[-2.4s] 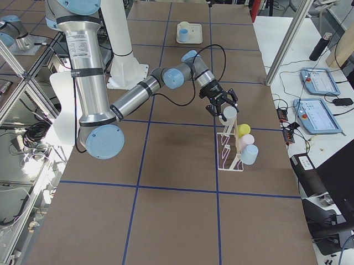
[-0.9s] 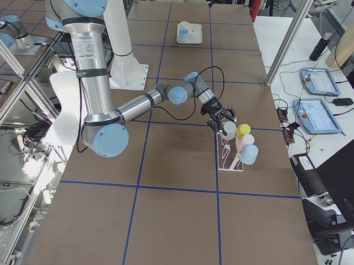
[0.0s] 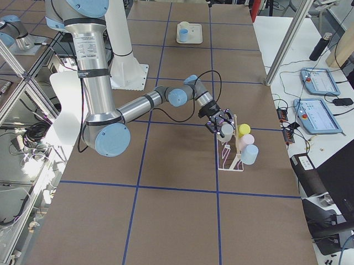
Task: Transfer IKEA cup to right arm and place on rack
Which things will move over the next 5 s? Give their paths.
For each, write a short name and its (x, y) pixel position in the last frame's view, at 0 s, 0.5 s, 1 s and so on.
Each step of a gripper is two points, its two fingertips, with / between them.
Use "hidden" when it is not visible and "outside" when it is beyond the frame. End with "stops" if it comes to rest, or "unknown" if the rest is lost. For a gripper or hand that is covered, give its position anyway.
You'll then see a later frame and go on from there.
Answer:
cream white cup: (184, 27) (184, 27) (184, 27) hidden hidden hidden hidden hidden hidden hidden (200, 11)
robot's left gripper: (214, 4)/(211, 7) (214, 4)/(211, 7) (214, 4)/(211, 7) (211, 5)/(207, 9) (205, 6)/(202, 11) (197, 9)/(194, 14) (192, 19)/(189, 23) (191, 20)/(188, 23) (189, 23)/(188, 24) (187, 22)/(187, 22) (196, 11)/(196, 11)
robot's right gripper: (224, 137)/(234, 130) (224, 134)/(236, 124) (232, 109)/(244, 96) (218, 94)/(233, 87) (207, 71)/(220, 74) (200, 62)/(211, 68) (199, 62)/(210, 67) (199, 62)/(210, 68) (199, 63)/(209, 68) (198, 62)/(209, 67) (196, 57)/(208, 62)

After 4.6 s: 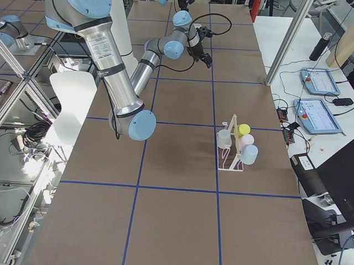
cream white cup: hidden (200, 11) (202, 9) (204, 7) (197, 16) (192, 23) (191, 28) (190, 34) (190, 34) (190, 35) (193, 39)
robot's left gripper: (187, 22)/(187, 22) (198, 9)/(198, 9) outside (204, 4)/(204, 4) (197, 14)/(197, 14) (193, 22)/(193, 22) (190, 29)/(190, 28) (190, 32)/(190, 32) (190, 33)/(190, 33) (190, 33)/(190, 33) (190, 32)/(190, 30)
robot's right gripper: (198, 62)/(209, 67) (196, 56)/(207, 61) (191, 49)/(204, 54) (188, 45)/(200, 49) (183, 41)/(196, 45) (182, 39)/(195, 43) (182, 39)/(195, 42) (182, 39)/(195, 42) (182, 39)/(195, 43) (184, 40)/(193, 42) (185, 40)/(194, 43)

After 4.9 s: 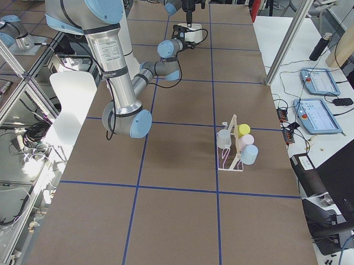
cream white cup: (190, 35) (200, 47) (210, 60) (220, 78) (230, 101) (228, 109) (227, 115) (226, 118) (225, 120) (224, 123) (223, 126)
robot's left gripper: (190, 32)/(190, 32) (196, 27)/(195, 23) (209, 18)/(207, 19) (214, 7)/(210, 10) stops
robot's right gripper: (184, 40)/(193, 42) (191, 45)/(200, 47) (204, 61)/(213, 60) (220, 84)/(230, 78) (229, 106)/(238, 97) (228, 116)/(237, 107) (226, 121)/(235, 112) (226, 124)/(235, 116) (225, 125)/(234, 118) (224, 127)/(233, 120) (222, 127)/(233, 117)

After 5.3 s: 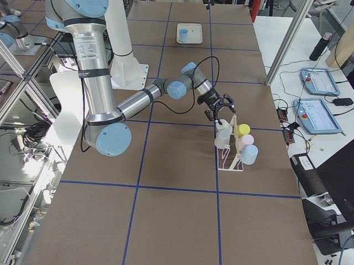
robot's left gripper: (214, 5)/(209, 9) (212, 5)/(208, 9) (213, 3)/(209, 8) (206, 8)/(202, 13) (195, 21)/(192, 25) (193, 25)/(190, 29) (189, 25)/(185, 29) (186, 29)/(184, 31) (187, 28)/(187, 28) (197, 16)/(197, 16) (204, 13)/(204, 13)
robot's right gripper: (222, 126)/(234, 115) (224, 109)/(236, 97) (212, 91)/(226, 86) (202, 67)/(213, 70) (194, 57)/(204, 63) (193, 58)/(204, 64) (193, 58)/(203, 64) (193, 58)/(203, 64) (192, 58)/(202, 64) (192, 54)/(202, 59) (190, 50)/(202, 56)

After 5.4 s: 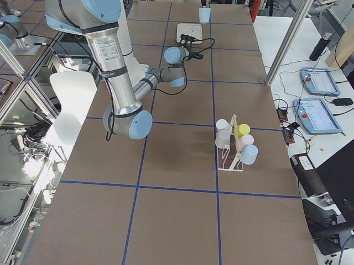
light blue cup: (204, 15) (198, 25) (192, 34) (192, 37) (193, 41) (193, 41) (199, 50) (210, 65) (220, 80) (224, 104) (225, 130)
robot's left gripper: (203, 15)/(203, 15) (191, 28)/(191, 28) (193, 34)/(193, 34) (195, 38)/(195, 38) (195, 40)/(195, 40) (194, 41)/(194, 41) (196, 40)/(195, 37) (208, 31)/(207, 30) (218, 11)/(214, 15) (218, 3)/(214, 7) (218, 2)/(214, 7)
robot's right gripper: (188, 51)/(201, 54) (188, 48)/(200, 51) (187, 47)/(199, 50) (186, 47)/(199, 49) (186, 46)/(198, 49) (187, 46)/(197, 48) (190, 49)/(198, 51) (203, 64)/(212, 65) (216, 84)/(227, 80) (224, 112)/(236, 105) (223, 139)/(235, 132)

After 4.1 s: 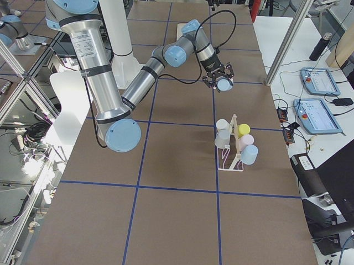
light blue cup: (223, 84) (225, 111) (226, 137) (227, 141) (227, 142) (227, 144) (226, 146) (226, 147) (226, 149) stops
robot's right gripper: (219, 90)/(231, 85) (223, 121)/(236, 113) (223, 142)/(235, 136) (224, 147)/(236, 140) (225, 148)/(236, 142) (224, 150)/(235, 143) (224, 152)/(235, 146) (223, 152)/(234, 146) (223, 151)/(234, 145) (223, 146)/(238, 137) (232, 137)/(250, 127)

